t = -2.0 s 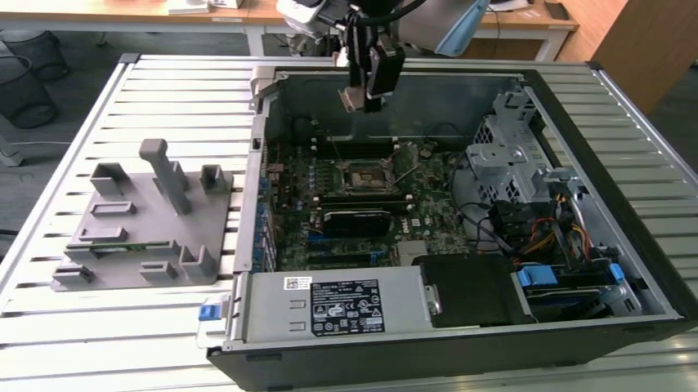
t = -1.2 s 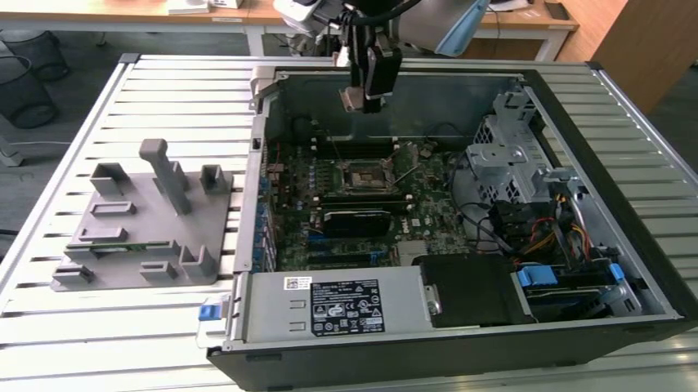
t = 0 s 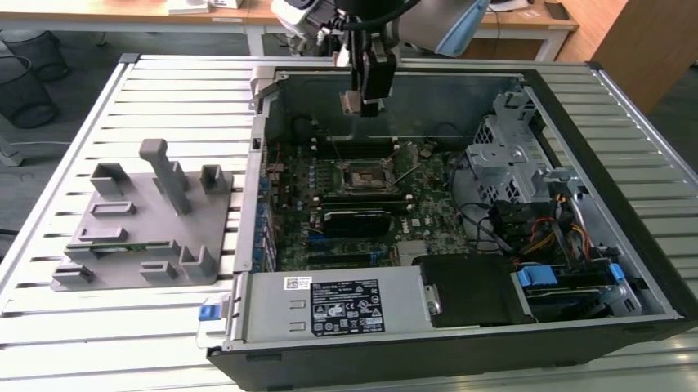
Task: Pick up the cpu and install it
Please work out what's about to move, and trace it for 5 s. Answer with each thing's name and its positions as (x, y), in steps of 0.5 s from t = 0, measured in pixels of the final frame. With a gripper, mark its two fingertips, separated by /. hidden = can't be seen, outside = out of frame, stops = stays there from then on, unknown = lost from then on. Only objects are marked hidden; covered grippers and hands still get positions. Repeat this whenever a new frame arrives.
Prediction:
square silver CPU: (359, 102) (358, 106) (358, 108) (359, 110) (363, 114) (365, 116) (367, 119) (368, 121) (369, 124) stops
gripper: (368, 120)/(360, 99) (366, 124)/(360, 102) (366, 126)/(360, 104) (367, 129)/(361, 107) (372, 132)/(366, 110) (373, 135)/(368, 113) (374, 137)/(368, 115) (376, 138)/(370, 117) (377, 140)/(371, 119) stops

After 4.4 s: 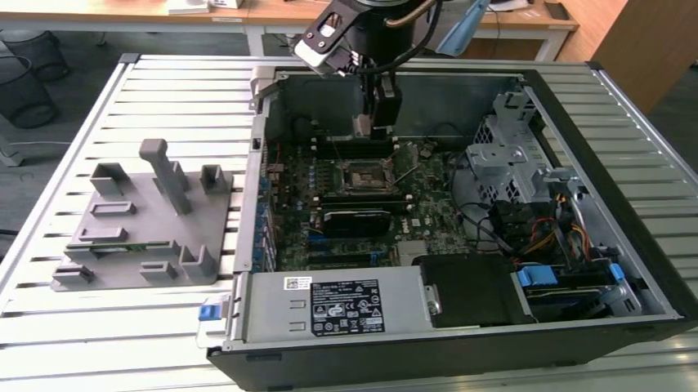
square silver CPU: (370, 126) (369, 129) (369, 131) (369, 133) (369, 135) (369, 137) (369, 139) (369, 141) stops
gripper: (377, 142)/(371, 121) (376, 144)/(371, 123) (376, 147)/(370, 126) (376, 150)/(370, 129) (376, 152)/(370, 132) (375, 154)/(370, 134) (375, 156)/(370, 136) stops

